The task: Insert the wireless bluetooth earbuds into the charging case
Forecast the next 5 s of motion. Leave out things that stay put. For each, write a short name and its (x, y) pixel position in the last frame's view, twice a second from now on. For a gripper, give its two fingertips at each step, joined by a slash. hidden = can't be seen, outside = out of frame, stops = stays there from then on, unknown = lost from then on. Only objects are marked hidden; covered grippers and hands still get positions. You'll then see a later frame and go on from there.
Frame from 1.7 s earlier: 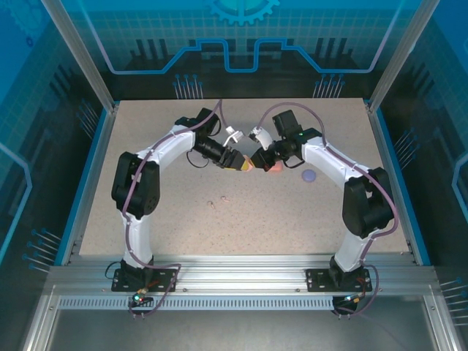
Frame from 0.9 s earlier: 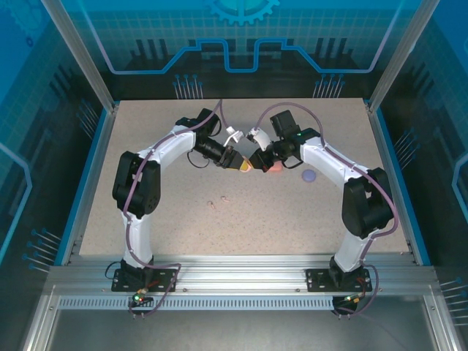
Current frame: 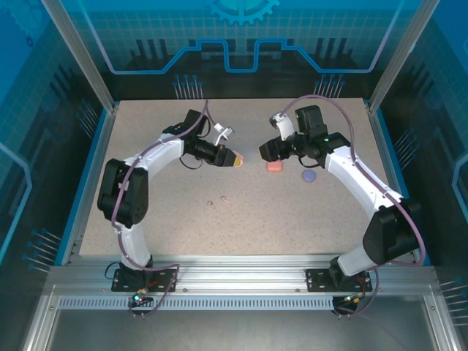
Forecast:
round pink charging case: (238, 159) (221, 154) (204, 148) (187, 142) (177, 137) stops
robot's left gripper: (236, 164)/(239, 164) (223, 157)/(226, 158) (204, 152)/(208, 153) (191, 146)/(195, 146) (179, 140)/(183, 140) stops
robot's right gripper: (261, 150)/(272, 144) (266, 156)/(280, 153) (247, 172)/(263, 169) (212, 203)/(224, 196) (208, 204)/(217, 198) (208, 205)/(216, 199) (208, 204)/(216, 199) (208, 204)/(215, 201) (209, 205)/(214, 202) (209, 204)/(213, 202) (213, 202)/(215, 201)

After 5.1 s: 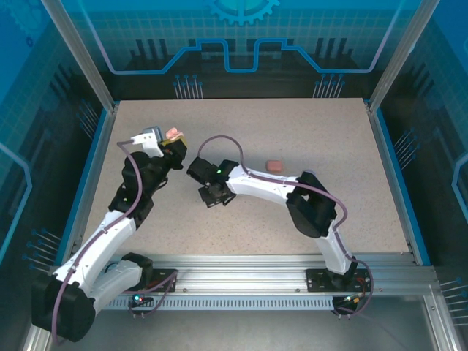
round pink charging case: (173, 135) (180, 133) (214, 148) (237, 156) (238, 144) (240, 139) stops
robot's left gripper: (177, 138)/(182, 138) (184, 136)/(188, 136) (216, 151)/(220, 153) (238, 158)/(242, 162) (237, 144)/(241, 148) (242, 141)/(246, 145) (243, 142)/(247, 146) stops
robot's right gripper: (214, 199)/(216, 198) (240, 184)/(242, 183) (260, 155)/(262, 154) (266, 130)/(269, 129) (259, 131)/(262, 130) (246, 136)/(248, 134) (245, 136)/(248, 134) (245, 138)/(247, 136) (247, 138)/(249, 137) stops

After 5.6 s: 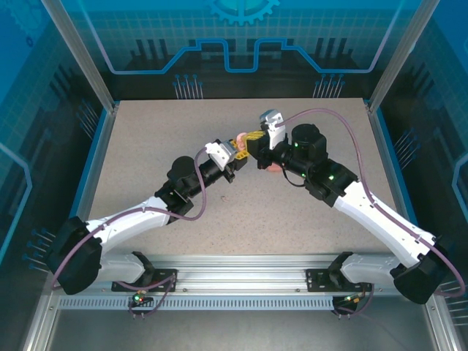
round pink charging case: (243, 141) (243, 142) (244, 143) (243, 140) (243, 140) (222, 137) (205, 137) (196, 137) stops
pink earbud: (242, 140) (241, 142) (244, 143) hidden hidden (214, 138) (205, 140) (196, 140) stops
robot's left gripper: (245, 143)/(249, 148) (245, 145)/(249, 150) (245, 145)/(249, 150) (245, 143)/(249, 148) (245, 143)/(249, 148) (229, 140)/(233, 144) (204, 140)/(209, 143) (197, 139)/(203, 142) stops
robot's right gripper: (247, 137)/(248, 136) (245, 140)/(246, 139) (243, 145)/(247, 140) (237, 142)/(249, 133) (240, 132)/(256, 123) (265, 146)/(283, 146) (234, 192)/(250, 189) (218, 197)/(229, 192) (219, 200)/(228, 195) stops

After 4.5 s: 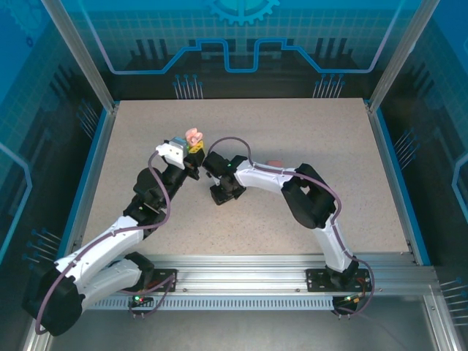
round pink charging case: (194, 137) (193, 136) (193, 136) (194, 136) (199, 139) (213, 142) (225, 140) (235, 131) (239, 128) stops
pink earbud: (194, 140) (193, 139) (193, 139) (194, 139) (199, 142) (212, 145) (224, 143) (233, 135) (238, 132) stops
robot's left gripper: (195, 139)/(201, 141) (195, 139)/(200, 141) (195, 139)/(200, 141) (195, 139)/(200, 141) (201, 143)/(206, 145) (213, 150)/(218, 153) (230, 140)/(234, 144) (239, 131)/(243, 135) (242, 131)/(246, 135) stops
robot's right gripper: (220, 200)/(227, 196) (221, 200)/(227, 196) (222, 199)/(225, 197) (234, 195)/(236, 194) (249, 183)/(252, 182) (261, 139)/(263, 138) (268, 109)/(271, 109) (257, 116)/(259, 116) (255, 114)/(256, 114) (246, 119)/(248, 118) (246, 124)/(248, 124)

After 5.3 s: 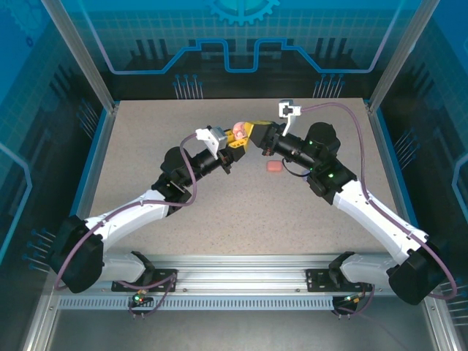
round pink charging case: (241, 130) (241, 131) (241, 132) (242, 133) (241, 132) (242, 136) (244, 141) (247, 146) (250, 150) stops
pink earbud: (239, 134) (240, 135) (240, 135) (241, 137) (240, 136) (241, 139) (242, 144) (245, 149) (247, 152) stops
pink earbud: (244, 129) (244, 130) (244, 131) (246, 133) hidden hidden (248, 142) (251, 147) (254, 152) stops
robot's left gripper: (244, 133)/(247, 138) (244, 134)/(247, 138) (244, 135)/(248, 140) (245, 136)/(248, 141) (244, 136)/(248, 140) (244, 137)/(248, 141) (245, 144)/(249, 148) (249, 150)/(252, 154) (251, 153)/(254, 157) stops
robot's right gripper: (247, 125)/(249, 124) (248, 125)/(249, 125) (247, 126)/(248, 126) (248, 128)/(250, 127) (246, 129)/(253, 128) (262, 122)/(276, 117) (262, 114)/(280, 115) (250, 120)/(265, 122) (246, 129)/(253, 129) (250, 139)/(256, 138) (249, 143)/(255, 142)

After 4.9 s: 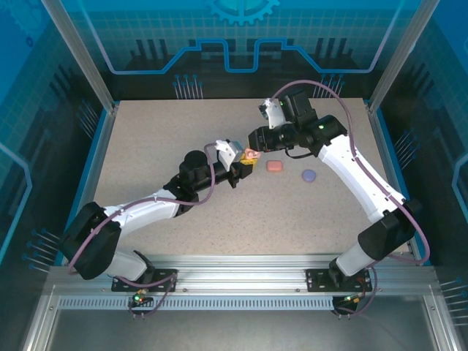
round pink charging case: (252, 153) (252, 152) (253, 153) (249, 157) (242, 161) (235, 166) (231, 168) stops
robot's left gripper: (253, 155)/(256, 159) (253, 155)/(256, 159) (253, 154)/(256, 158) (253, 154)/(256, 158) (249, 159)/(252, 162) (235, 169)/(238, 169) (234, 171)/(238, 170) (227, 173)/(234, 171) (190, 164)/(210, 156) (173, 145)/(196, 143) (158, 154)/(185, 158)
robot's right gripper: (249, 143)/(255, 142) (247, 126)/(254, 126) (244, 137)/(250, 137) (245, 144)/(251, 144) (274, 132)/(292, 136) (290, 160)/(309, 166) (295, 158)/(314, 165) (296, 155)/(315, 163) (302, 151)/(323, 159) (316, 149)/(342, 158) (321, 168)/(348, 172)

